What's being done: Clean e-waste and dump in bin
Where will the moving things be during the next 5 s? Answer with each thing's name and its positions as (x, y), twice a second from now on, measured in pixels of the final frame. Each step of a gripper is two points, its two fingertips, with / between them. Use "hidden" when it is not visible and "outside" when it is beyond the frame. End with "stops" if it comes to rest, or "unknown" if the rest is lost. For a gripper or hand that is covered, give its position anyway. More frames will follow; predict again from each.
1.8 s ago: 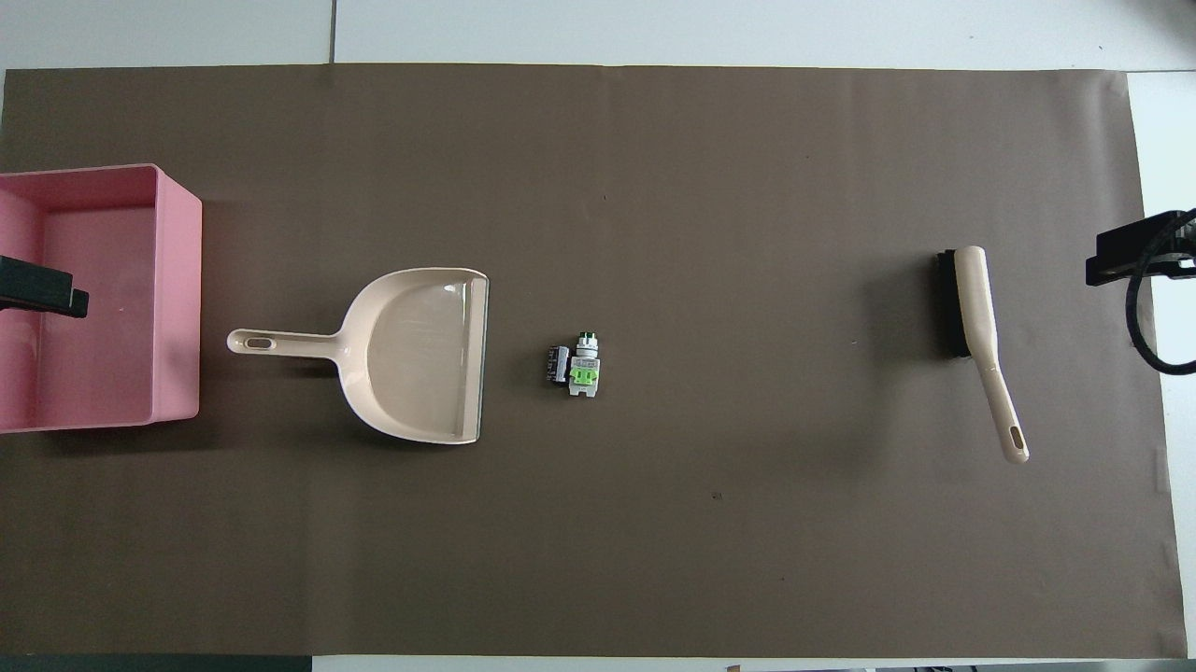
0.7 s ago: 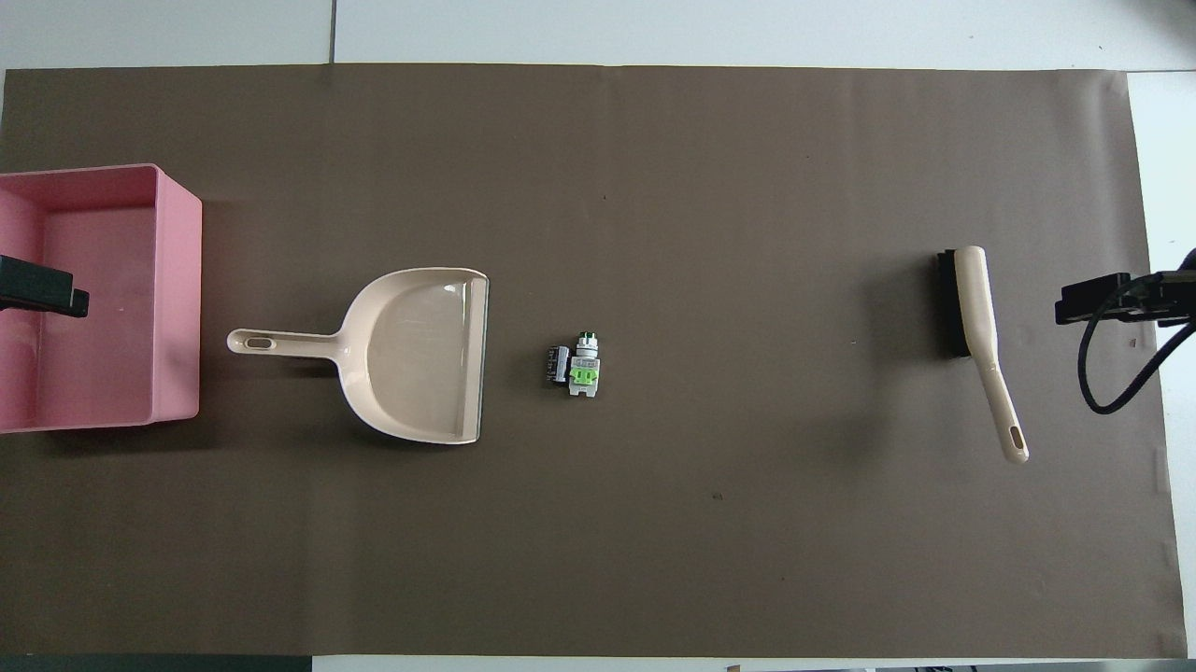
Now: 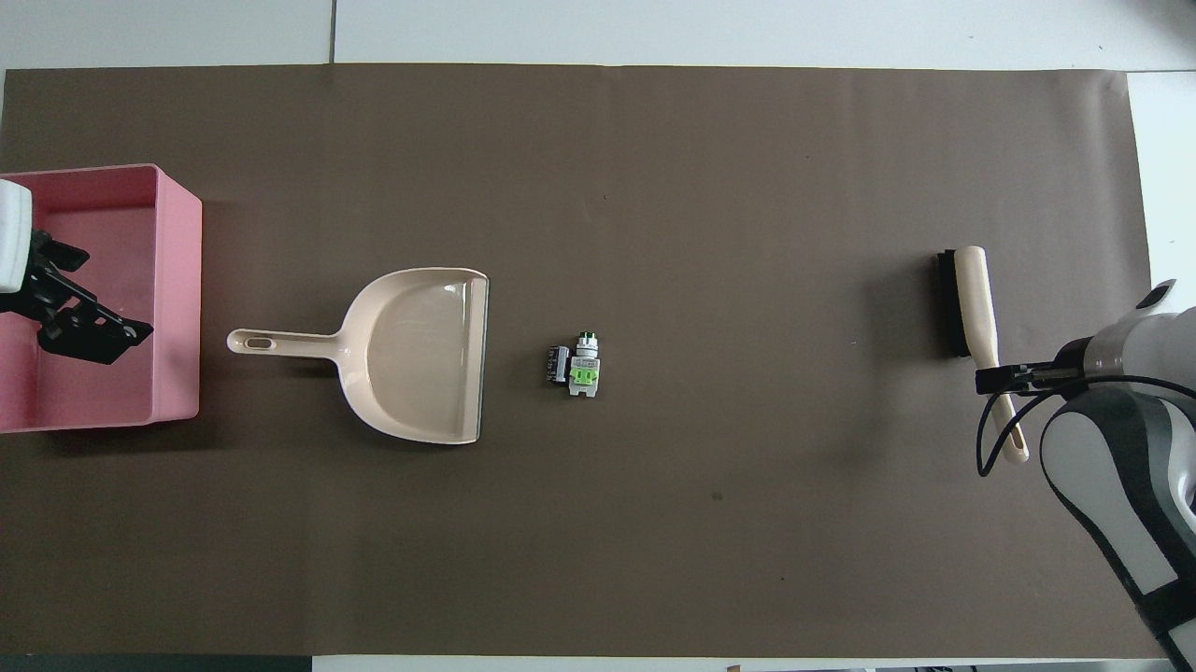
beige dustpan: (389, 353) (389, 353) (389, 353) (389, 353) (389, 353) (387, 351) (381, 335) (391, 341) (412, 349) (428, 352) (432, 354)
beige hand brush with black bristles: (979, 342) (979, 342) (979, 342) (979, 341) (979, 335) (895, 330) (778, 371) (696, 414) (647, 407) (611, 399) (529, 424)
small black capacitor: (557, 364) (557, 364) (557, 364) (557, 364) (557, 364) (557, 364) (557, 364) (557, 364) (557, 364) (556, 363) (472, 342)
grey and green push-button switch: (585, 366) (585, 366) (585, 366) (585, 366) (585, 366) (585, 366) (585, 366) (585, 366) (585, 366) (580, 367) (484, 383)
robot's left gripper: (132, 330)/(72, 261) (184, 357)/(168, 278) (238, 369)/(226, 296) (290, 375)/(281, 308) (300, 378)/(293, 315) (303, 362)/(298, 329) (301, 352)/(298, 328) (292, 349)/(291, 324) (325, 353)/(326, 328) (339, 353)/(341, 328) (342, 356)/(344, 332)
robot's right gripper: (1055, 381)/(981, 383) (1042, 388)/(973, 391) (1027, 394)/(972, 397) (1017, 395)/(975, 397) (1003, 393)/(984, 394) (921, 377)/(901, 378) (790, 429)/(769, 429) (710, 469)/(690, 471) (665, 460)/(645, 463) (632, 437)/(613, 439) (538, 481)/(519, 484)

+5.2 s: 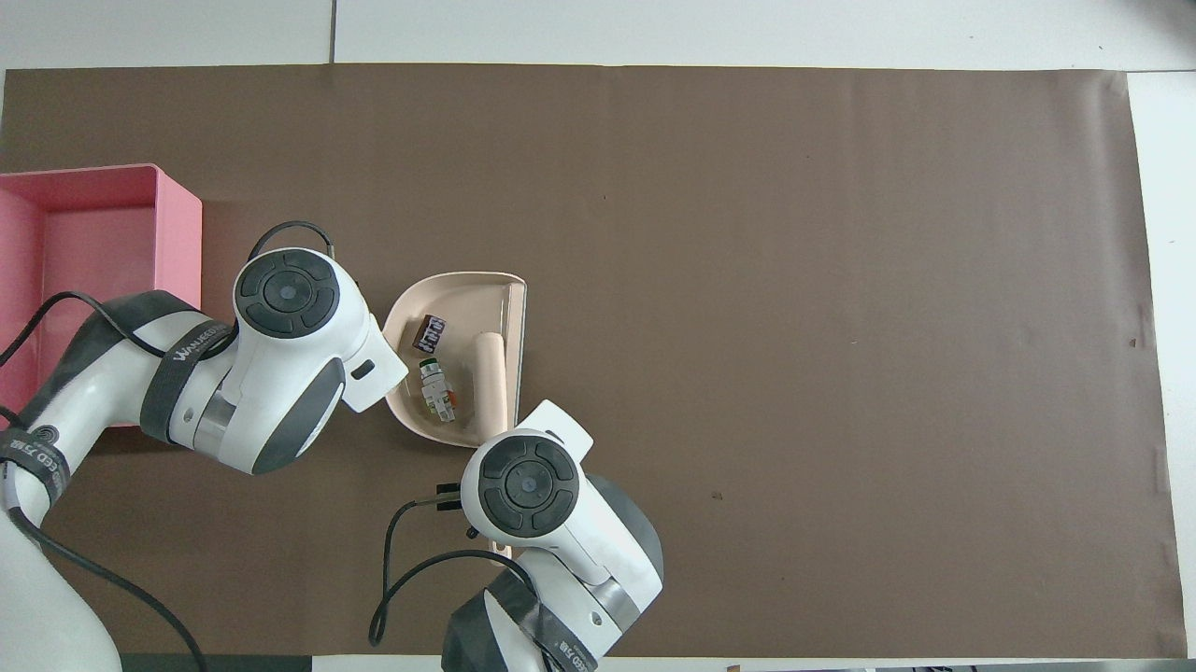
beige dustpan: (432, 355) (430, 349) (418, 347) (376, 341) (255, 320) (103, 296) (12, 298) (0, 300) stops
beige hand brush with black bristles: (493, 437) (485, 435) (574, 411) (792, 344) (949, 317) (995, 329) (993, 335) (982, 340) stops
small black capacitor: (430, 332) (417, 323) (406, 322) (365, 317) (245, 300) (127, 280) hidden (45, 297) hidden hidden hidden
grey and green push-button switch: (437, 390) (437, 383) (427, 382) (391, 380) (277, 365) (126, 348) (15, 356) (0, 357) (8, 349) (50, 329) (92, 354)
robot's left gripper: (342, 356)/(344, 332) (343, 350)/(345, 326) (331, 349)/(333, 325) (296, 351)/(297, 326) (172, 339)/(171, 311) outside outside outside outside outside outside
robot's right gripper: (507, 490)/(487, 492) (497, 488)/(477, 489) (563, 479)/(541, 481) (822, 399)/(797, 397) (1009, 375)/(986, 377) (1030, 388)/(1010, 390) (1019, 389)/(1000, 390) (1006, 393)/(987, 394) (1008, 396)/(986, 398) (1048, 369)/(976, 378) (1075, 308)/(988, 313)

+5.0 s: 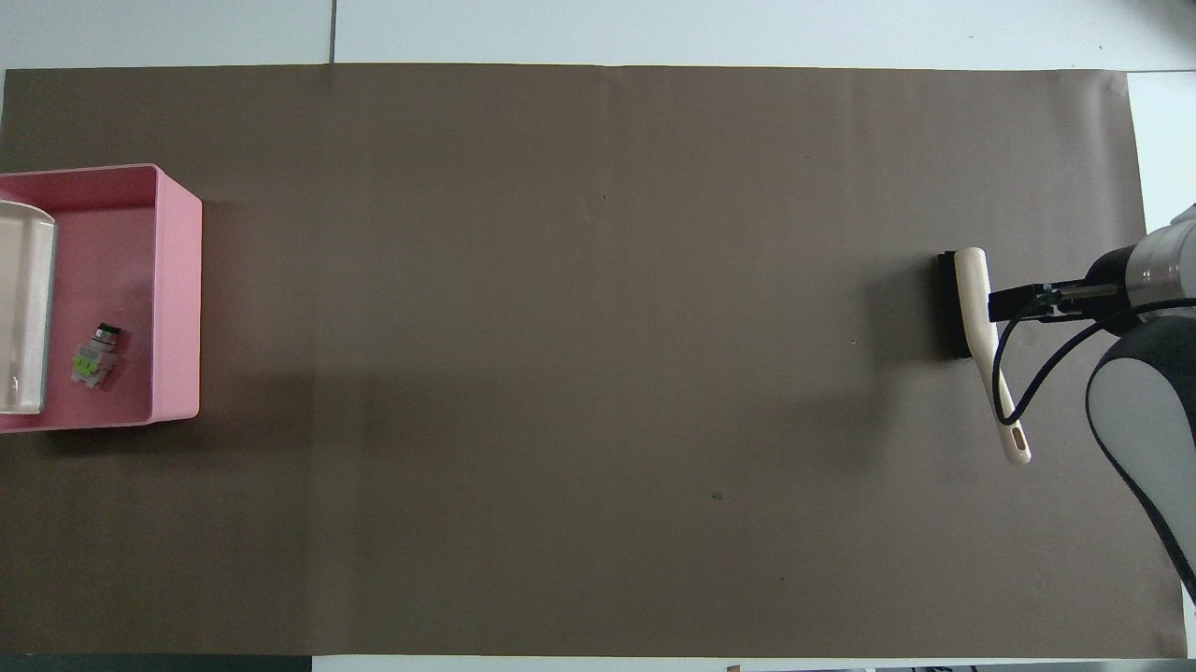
beige dustpan: (0, 304) (58, 303) (230, 322) (321, 341) (353, 348) (362, 349) stops
robot's left gripper: outside outside (131, 314)/(137, 286) (227, 328)/(233, 303) (258, 340)/(264, 316) (271, 345)/(274, 321) (277, 348)/(280, 324) (268, 346)/(268, 298) (210, 366)/(171, 297) (193, 353)/(112, 329) (128, 301)/(37, 308)
robot's right gripper: (1085, 305)/(996, 309) outside/(1121, 281) outside/(1120, 274) outside/(1123, 275) outside/(1115, 280) outside/(1109, 284) outside/(1084, 285) (1183, 291)/(1070, 285) stops

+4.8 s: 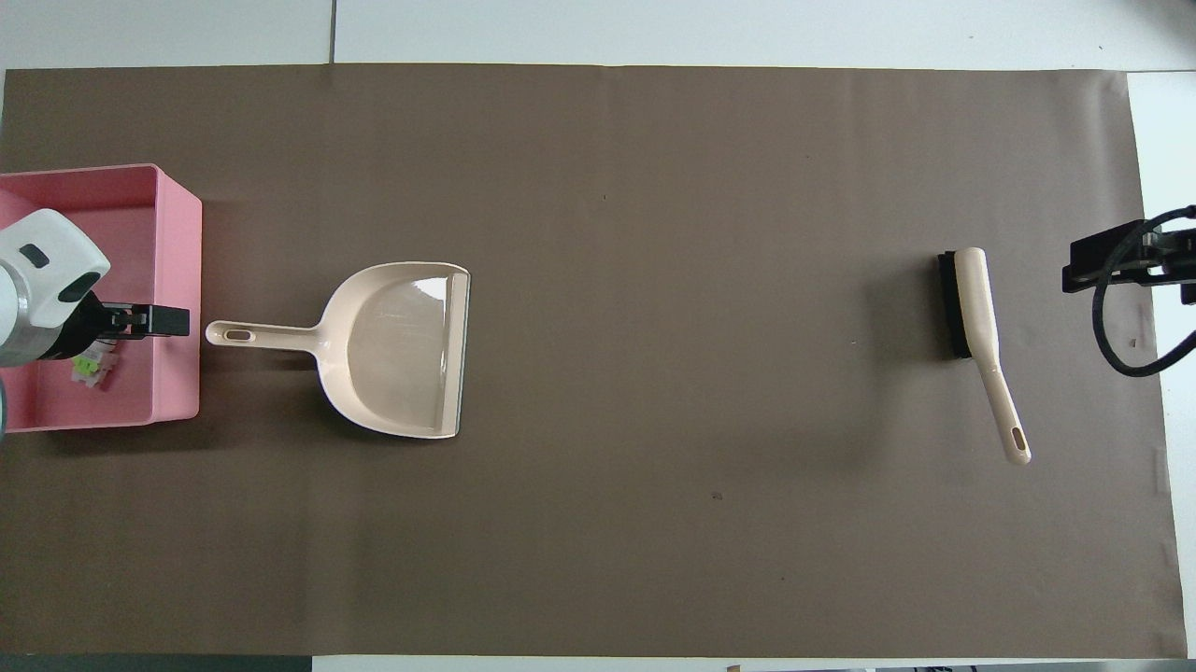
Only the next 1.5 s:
robot's left gripper: (173, 323)/(89, 323) (68, 287)/outside (22, 303)/outside (31, 311)/outside

